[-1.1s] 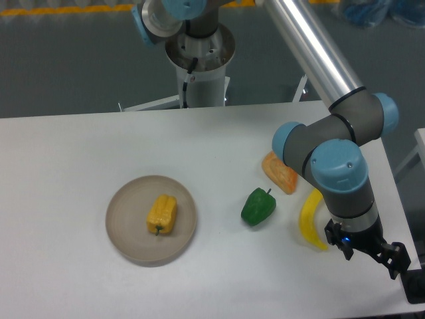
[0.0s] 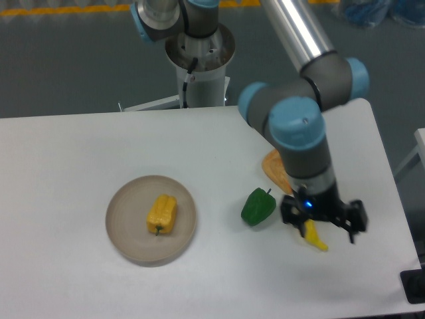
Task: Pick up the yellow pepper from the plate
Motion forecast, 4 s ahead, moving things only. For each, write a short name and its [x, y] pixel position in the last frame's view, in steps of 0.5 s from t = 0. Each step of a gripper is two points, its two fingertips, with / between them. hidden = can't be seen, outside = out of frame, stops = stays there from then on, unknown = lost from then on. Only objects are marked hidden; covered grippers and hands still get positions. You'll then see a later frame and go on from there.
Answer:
yellow bell pepper: [162, 214] [162, 214] [162, 214] [162, 214] [161, 214] [157, 216] [159, 219] [200, 214] [267, 206]
gripper: [356, 238]/[311, 234] [247, 212]/[207, 202] [197, 207]/[161, 196] [181, 210]/[148, 200] [177, 213]/[145, 202] [171, 214]/[152, 208] [167, 216]/[154, 211] [196, 215]/[183, 210] [291, 199]/[277, 194]

